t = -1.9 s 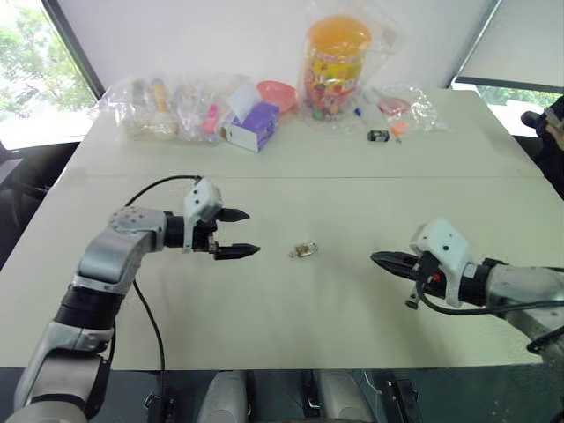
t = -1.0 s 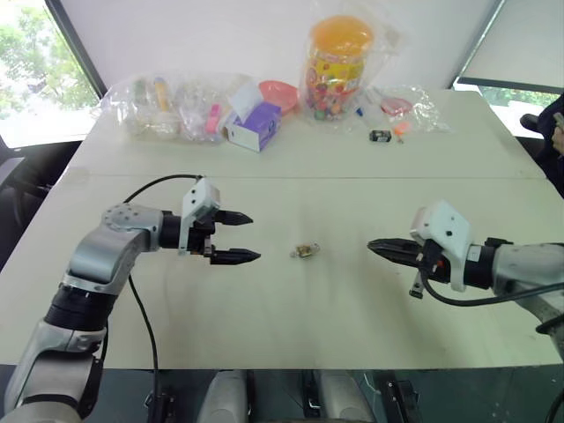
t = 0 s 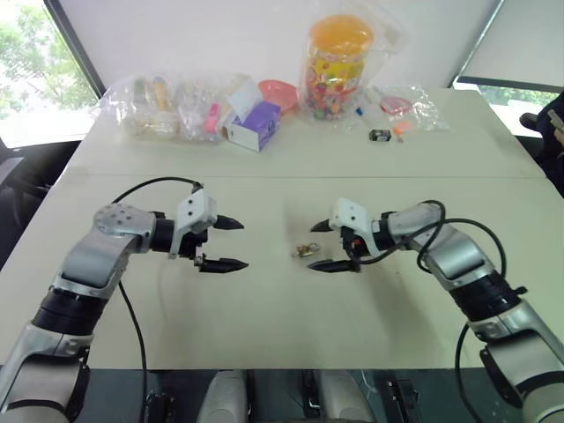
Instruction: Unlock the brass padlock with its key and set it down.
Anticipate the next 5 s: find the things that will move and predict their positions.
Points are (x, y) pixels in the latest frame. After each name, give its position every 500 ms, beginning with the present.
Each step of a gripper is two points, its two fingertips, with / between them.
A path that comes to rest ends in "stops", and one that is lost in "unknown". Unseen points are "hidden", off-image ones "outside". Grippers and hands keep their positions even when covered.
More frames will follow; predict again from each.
brass padlock: (308, 249) (307, 248) (306, 243) (299, 204) (298, 205) (299, 205) (298, 205) (300, 205) (301, 204) (306, 202) (306, 200)
small metal key: (295, 255) (294, 250) (293, 243) (284, 204) (284, 204) hidden hidden hidden (286, 205) (290, 203) (290, 201)
left gripper: (244, 227)/(249, 265) (246, 221)/(253, 257) (250, 213)/(260, 245) (274, 195)/(285, 221) (285, 199)/(289, 210) (288, 204)/(290, 208) (288, 204)/(289, 208) (288, 204)/(289, 207) (288, 204)/(289, 206) (292, 202)/(293, 204) (292, 200)/(294, 202)
right gripper: (309, 231)/(307, 266) (303, 237)/(303, 259) (298, 237)/(299, 249) (292, 194)/(293, 211) (290, 196)/(292, 212) (291, 196)/(292, 213) (290, 195)/(292, 212) (291, 195)/(293, 212) (293, 194)/(293, 211) (297, 192)/(297, 209) (296, 191)/(297, 207)

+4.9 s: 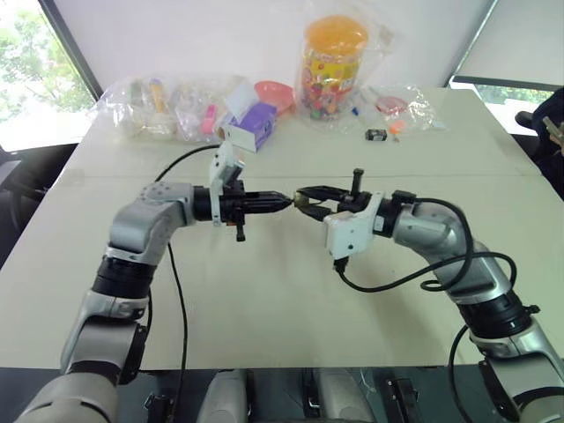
brass padlock: (307, 200) (305, 201) (303, 202) (299, 201) (297, 199) (297, 196) (295, 197) (293, 195) stops
left gripper: (292, 200)/(293, 202) (295, 198)/(298, 202) (299, 197)/(303, 202) (297, 195)/(302, 201) (296, 193)/(302, 199) (298, 192)/(304, 197) (297, 192)/(302, 197) (288, 189)/(298, 200) (288, 189)/(299, 199) (291, 190)/(299, 197) (288, 191)/(294, 197)
right gripper: (296, 190)/(297, 207) (295, 192)/(295, 209) (293, 193)/(293, 210) (290, 192)/(290, 209) (288, 188)/(290, 207) (289, 185)/(291, 206) (287, 185)/(289, 207) (285, 186)/(290, 206) (285, 185)/(291, 206) (285, 185)/(289, 205) (293, 176)/(288, 213)

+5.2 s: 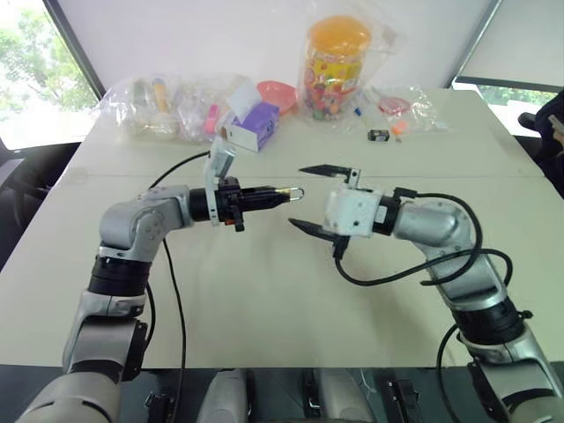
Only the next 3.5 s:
brass padlock: (289, 194) (289, 195) (291, 200) (290, 203) (289, 203) (289, 204) (296, 223) (301, 238)
left gripper: (285, 191)/(291, 197) (285, 192)/(290, 198) (287, 196)/(292, 203) (286, 197)/(292, 205) (285, 196)/(291, 204) (285, 197)/(292, 204) (293, 217)/(299, 222) (298, 234)/(302, 236)
right gripper: (298, 170)/(287, 219) (298, 189)/(297, 194) (300, 192)/(299, 196) (304, 196)/(302, 200) (307, 202)/(305, 205) (315, 211)/(313, 215) (322, 216)/(320, 219) (326, 220)/(324, 224)

